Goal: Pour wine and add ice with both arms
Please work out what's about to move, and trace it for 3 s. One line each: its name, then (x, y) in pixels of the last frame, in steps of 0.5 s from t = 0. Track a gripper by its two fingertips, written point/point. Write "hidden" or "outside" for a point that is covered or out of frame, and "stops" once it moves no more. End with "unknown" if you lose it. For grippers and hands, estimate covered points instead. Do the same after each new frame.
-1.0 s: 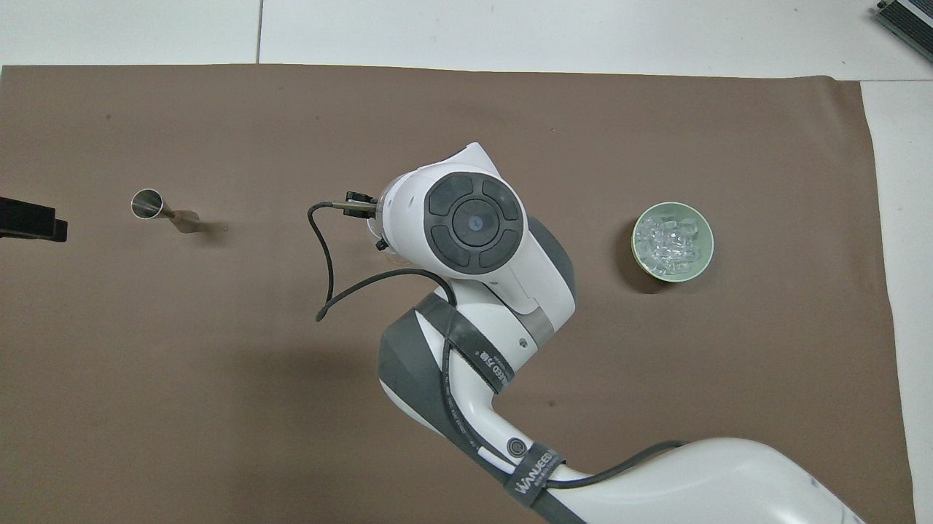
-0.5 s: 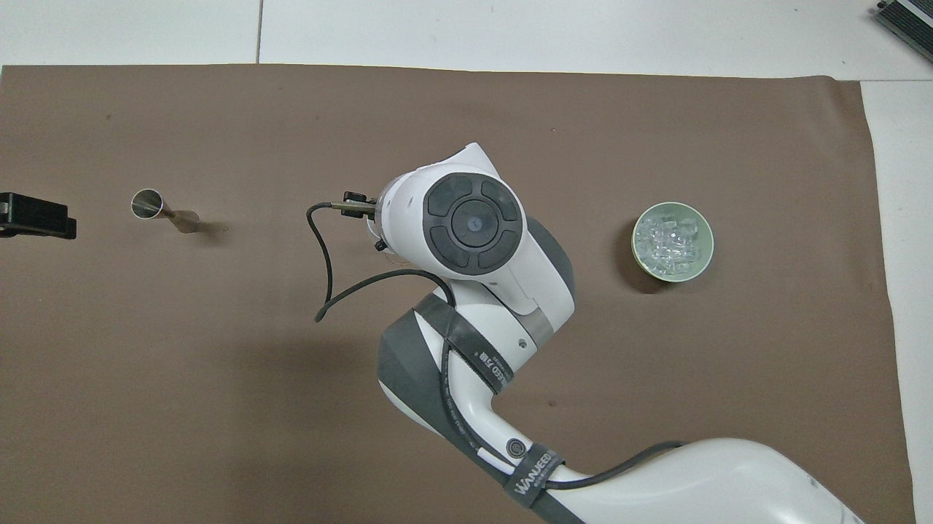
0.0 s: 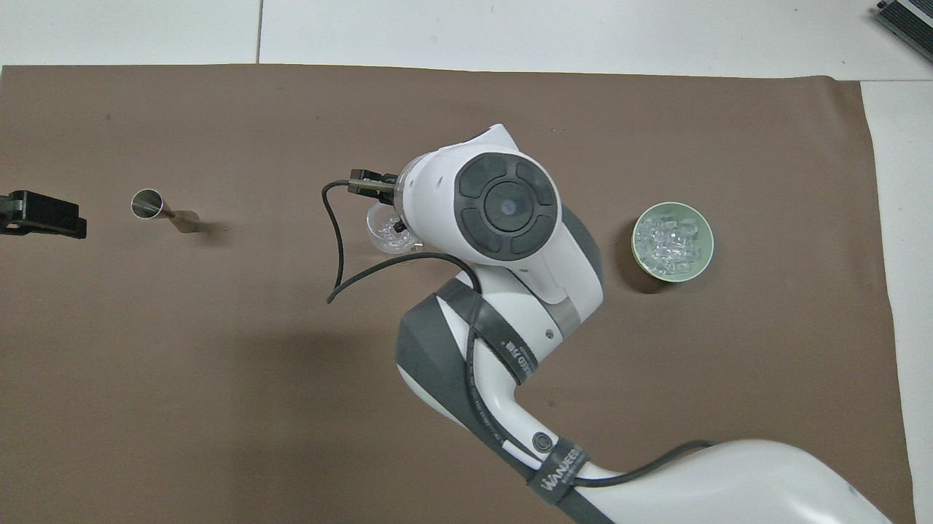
robot's right gripper: (437, 201)/(373, 186) (543, 179)/(477, 154) (685, 193)/(612, 172) (742, 226)/(665, 201) (775, 229)/(695, 210) (798, 224)/(717, 208) (793, 225)/(713, 209)

